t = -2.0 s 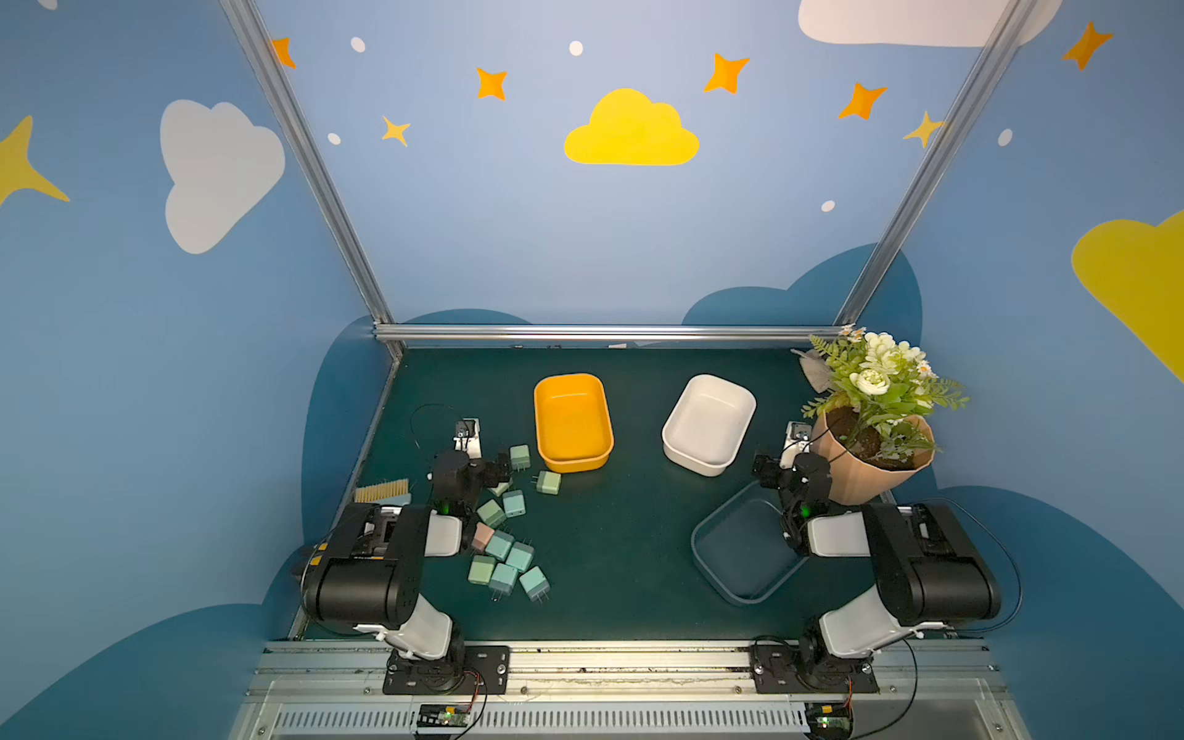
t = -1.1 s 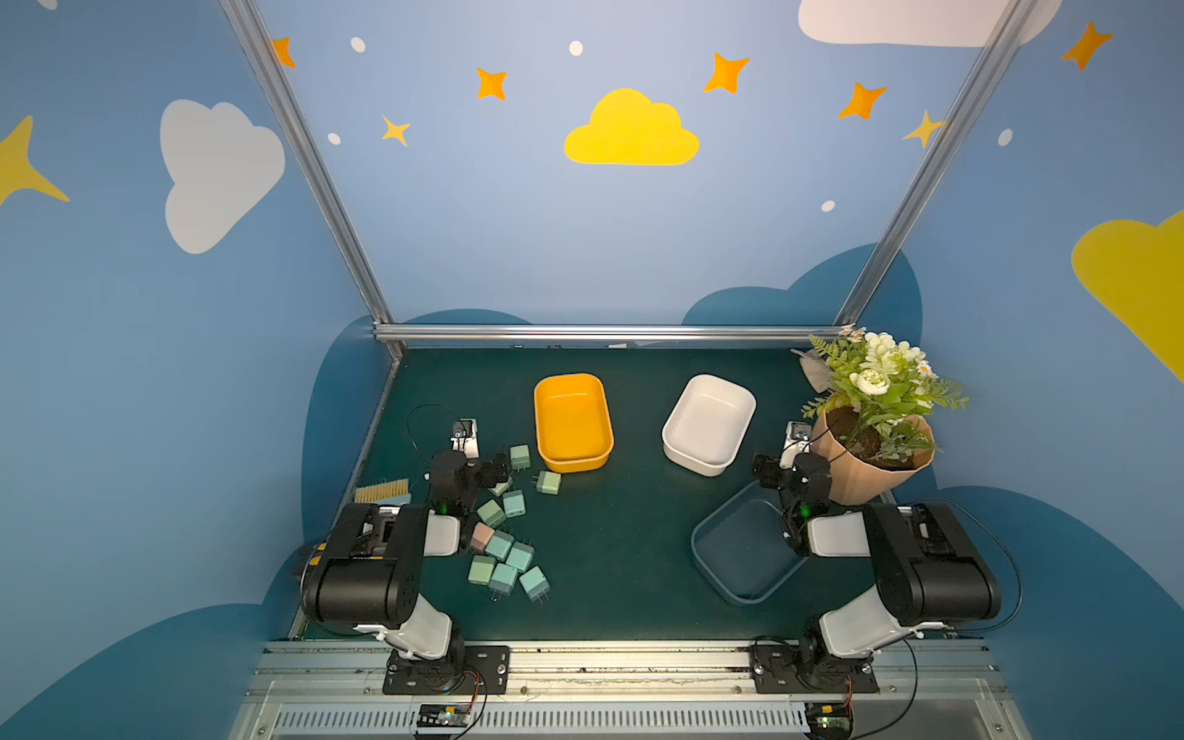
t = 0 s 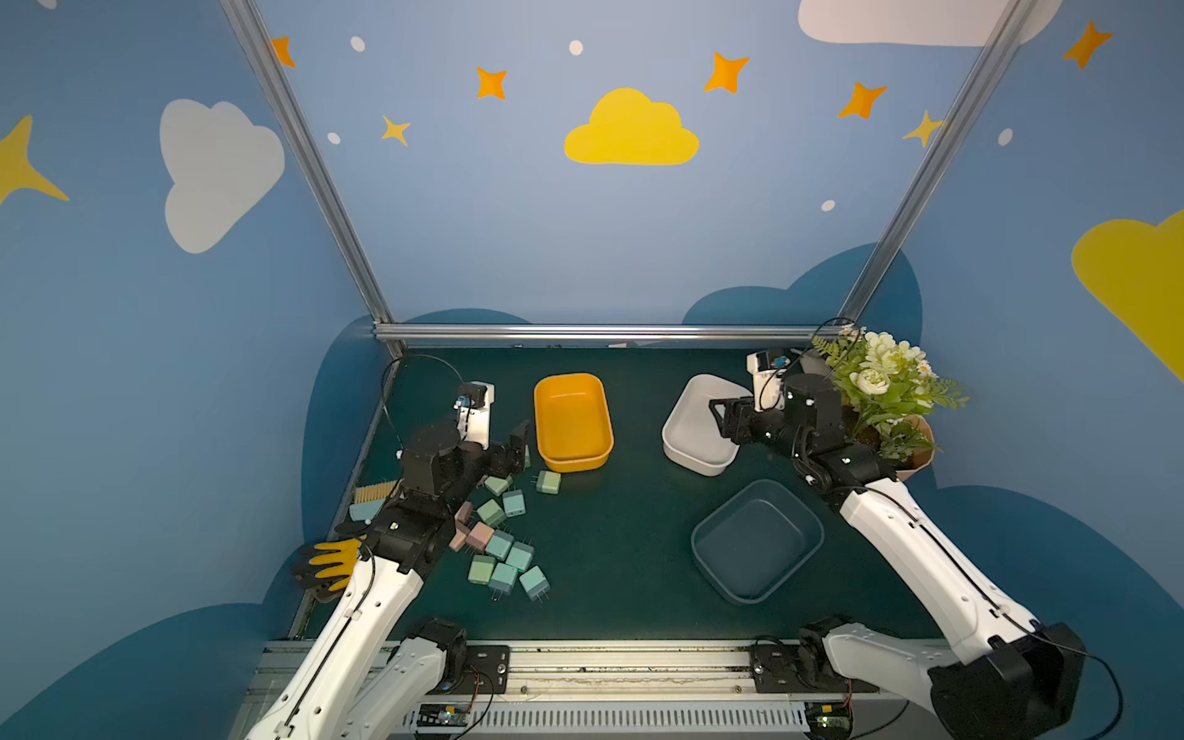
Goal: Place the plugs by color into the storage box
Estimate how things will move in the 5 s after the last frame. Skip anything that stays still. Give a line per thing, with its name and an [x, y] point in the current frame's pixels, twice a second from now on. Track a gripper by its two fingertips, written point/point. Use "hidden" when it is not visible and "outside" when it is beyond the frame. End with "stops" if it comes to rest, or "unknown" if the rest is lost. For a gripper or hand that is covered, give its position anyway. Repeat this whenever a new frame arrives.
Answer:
left gripper: [525, 457]/[525, 431] [520, 511]/[531, 485] [500, 516]/[500, 488] [488, 512]/[488, 483] [488, 511]/[488, 481] [489, 513]/[490, 482] [490, 516]/[492, 485] [495, 520]/[500, 488] [500, 524]/[508, 492] [505, 527]/[516, 496] [536, 542]/[557, 513]
right gripper: [718, 431]/[710, 403] [644, 496]/[622, 475] [579, 586]/[559, 572] [574, 598]/[549, 585] [564, 601]/[542, 586] [557, 601]/[537, 589] [551, 601]/[535, 592] [563, 586]/[546, 577] [575, 572]/[558, 561] [586, 557]/[570, 546] [630, 540]/[616, 525]

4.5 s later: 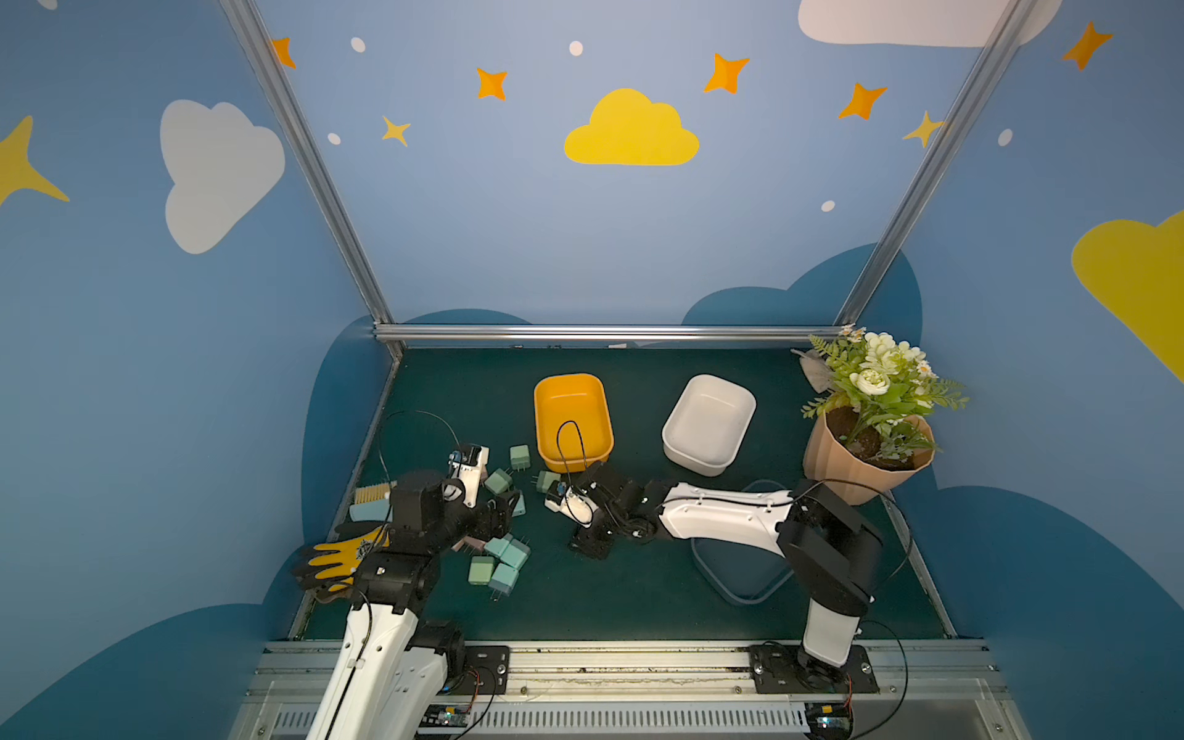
left gripper: [505, 527]/[516, 496] [536, 542]/[557, 513] [567, 557]/[599, 531] [609, 564]/[643, 538] [639, 560]/[674, 538] [651, 560]/[686, 540] [649, 563]/[684, 542] [649, 565]/[684, 545] [639, 565]/[672, 548] [605, 561]/[629, 540] [571, 556]/[585, 531]
right gripper: [586, 557]/[570, 546] [630, 540]/[616, 525] [674, 524]/[662, 505] [731, 527]/[725, 509] [768, 544]/[758, 527] [776, 547]/[764, 530] [776, 546]/[762, 528] [781, 547]/[760, 524] [775, 541]/[748, 516] [726, 527]/[706, 504] [678, 513]/[664, 493]

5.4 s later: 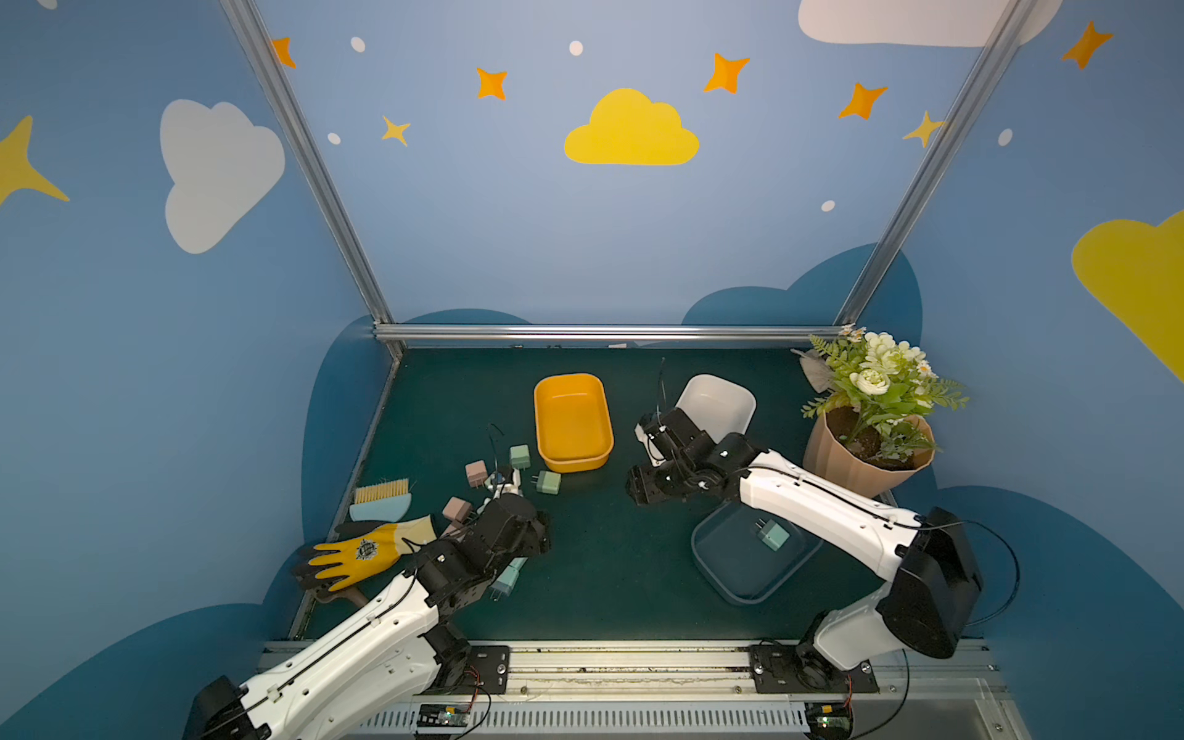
left gripper: [542, 551]/[549, 524] [526, 537]/[540, 520] [514, 522]/[533, 512] [508, 506]/[528, 496] [503, 493]/[524, 484] [502, 490]/[524, 481] [499, 486]/[521, 477] [498, 482]/[521, 473] [495, 478]/[519, 469] [493, 474]/[517, 467] [497, 485]/[519, 482]

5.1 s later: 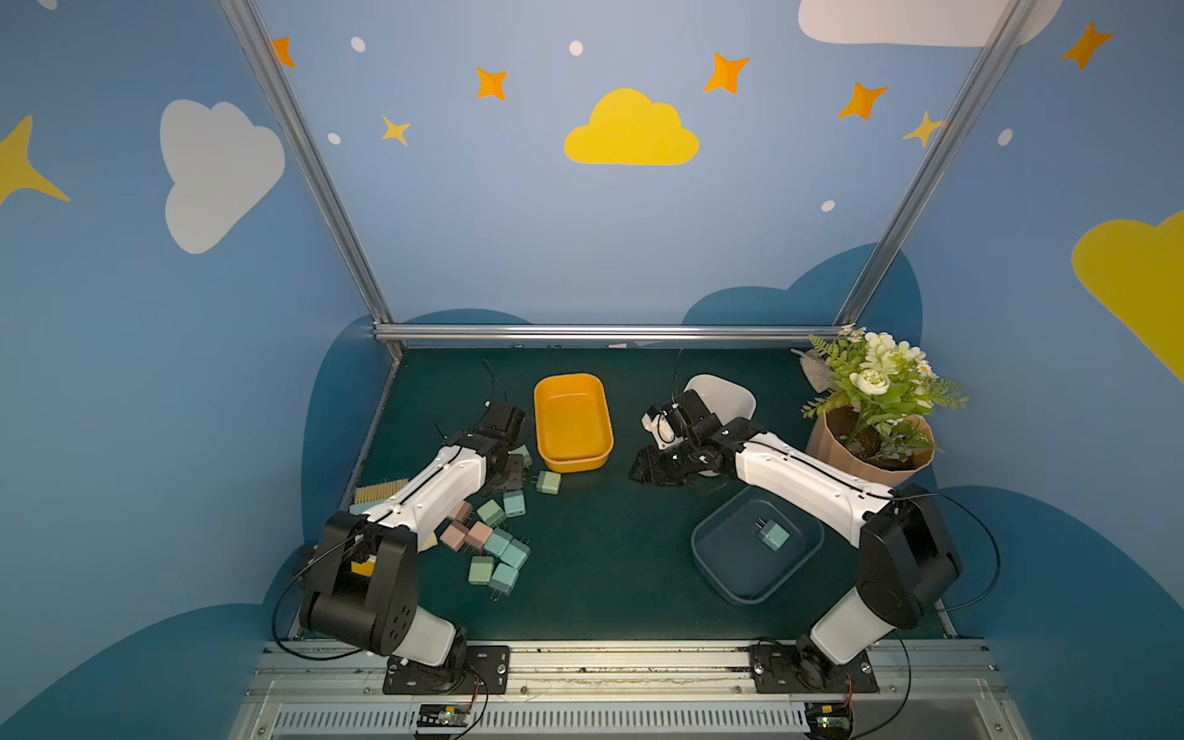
left gripper: [498, 488]/[520, 487] [494, 479]/[516, 479] [510, 469]/[531, 471] [507, 475]/[531, 474] [507, 479]/[531, 475] [501, 483]/[525, 479] [500, 483]/[522, 479] [498, 471]/[518, 465] [520, 445]/[538, 443] [595, 422]/[612, 423] [686, 425]/[703, 427]
right gripper: [640, 485]/[629, 474] [640, 479]/[629, 468] [656, 480]/[644, 467] [649, 483]/[638, 474] [646, 487]/[635, 477] [646, 487]/[635, 477] [644, 488]/[633, 477] [644, 485]/[633, 474] [652, 470]/[641, 460] [693, 467]/[683, 451] [737, 487]/[731, 465]

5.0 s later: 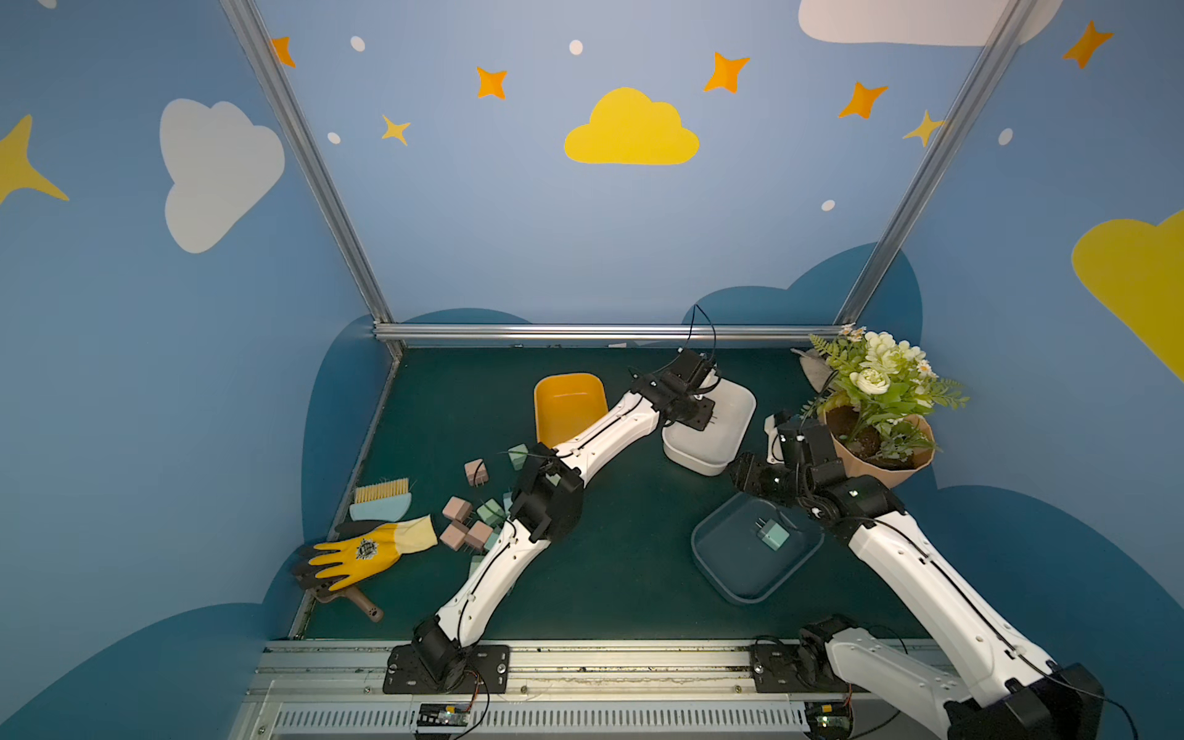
left gripper: [692, 425]/[709, 427] [692, 429]/[709, 433] [690, 431]/[712, 435] [689, 426]/[712, 429] [680, 425]/[703, 429] [646, 441]/[667, 446] [576, 500]/[598, 500] [519, 542]/[540, 533] [489, 520]/[510, 507] [485, 499]/[508, 485] [480, 491]/[504, 478]
right gripper: [740, 488]/[734, 466] [757, 514]/[751, 490] [758, 516]/[753, 492] [752, 508]/[748, 484] [742, 498]/[737, 476] [723, 489]/[710, 470] [682, 494]/[667, 474] [632, 496]/[617, 479] [590, 487]/[575, 474] [573, 475]/[558, 462] [566, 471]/[552, 458]

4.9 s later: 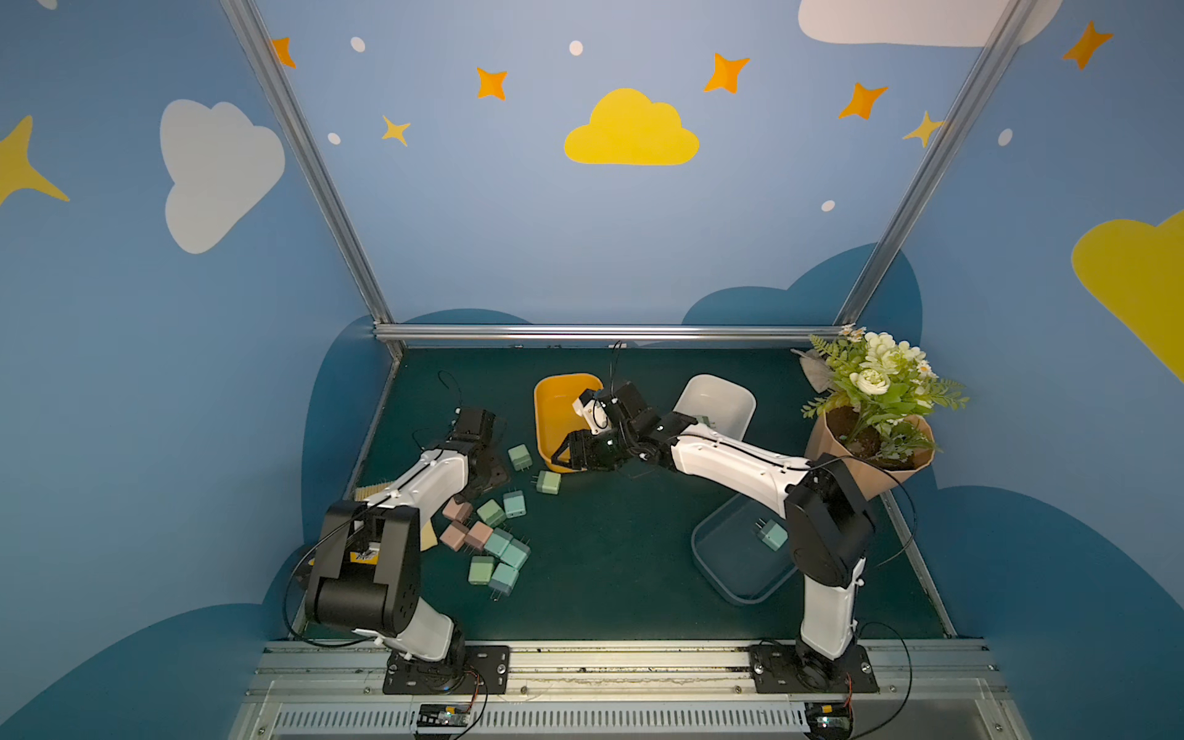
pink plug: hidden hidden hidden hidden [487, 466] hidden hidden [566, 450] [584, 444] stops
left gripper: [481, 492]/[505, 479] [477, 487]/[501, 475] [477, 483]/[498, 472] [477, 479]/[496, 468] [480, 475]/[498, 464] [491, 466]/[510, 458] [503, 458]/[521, 451] [536, 447]/[557, 444] stops
right gripper: [566, 470]/[551, 457] [567, 474]/[553, 462] [568, 473]/[553, 462] [576, 473]/[561, 462] [581, 471]/[566, 460] [588, 459]/[572, 447] [594, 447]/[578, 434] [607, 439]/[591, 426] [621, 435]/[609, 422] [625, 433]/[613, 420] [612, 444]/[599, 431]

